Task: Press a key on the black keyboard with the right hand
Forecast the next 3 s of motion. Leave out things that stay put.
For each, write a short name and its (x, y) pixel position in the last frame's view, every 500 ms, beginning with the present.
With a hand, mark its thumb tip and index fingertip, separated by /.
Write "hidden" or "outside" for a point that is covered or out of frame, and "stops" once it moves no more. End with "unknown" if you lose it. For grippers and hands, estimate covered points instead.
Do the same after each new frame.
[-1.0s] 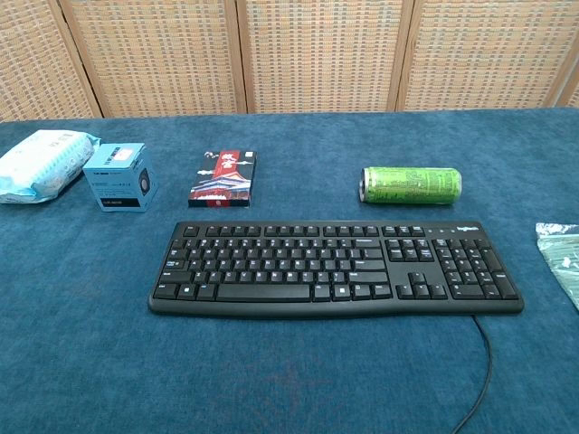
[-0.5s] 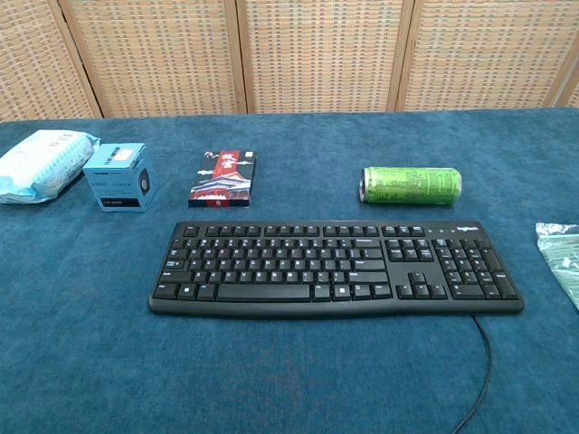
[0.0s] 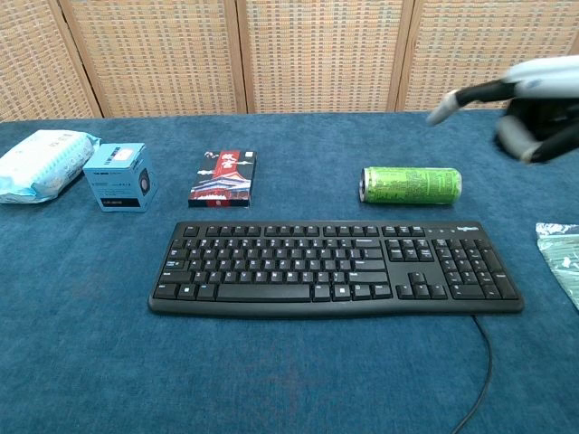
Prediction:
five-fingered robot hand: (505, 124)/(431, 121) (409, 187)/(362, 190) (388, 214)/(353, 219) (388, 222)/(357, 229) (390, 225)/(360, 232) (382, 151)/(346, 156) (500, 93)/(465, 33)

